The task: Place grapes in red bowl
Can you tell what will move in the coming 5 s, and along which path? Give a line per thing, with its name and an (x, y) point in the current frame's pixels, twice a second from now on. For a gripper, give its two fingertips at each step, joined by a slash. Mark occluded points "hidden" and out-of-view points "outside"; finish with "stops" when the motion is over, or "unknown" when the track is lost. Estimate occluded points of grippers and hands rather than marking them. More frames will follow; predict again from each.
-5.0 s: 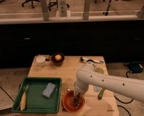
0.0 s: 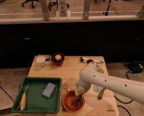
robot's right gripper: (81, 96)/(77, 97) (81, 96)/(77, 97) (81, 96)/(77, 97) (82, 95)/(76, 98) (82, 95)/(77, 97) (81, 96)/(78, 97) (81, 96)/(79, 97) (82, 95)/(77, 99) (85, 92)/(73, 101) stops

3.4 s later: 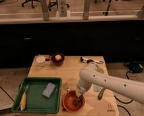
robot's right gripper: (82, 95)/(78, 98) (85, 93)/(74, 101) (85, 92)/(73, 101) (85, 92)/(72, 101) (85, 91)/(72, 100) stops

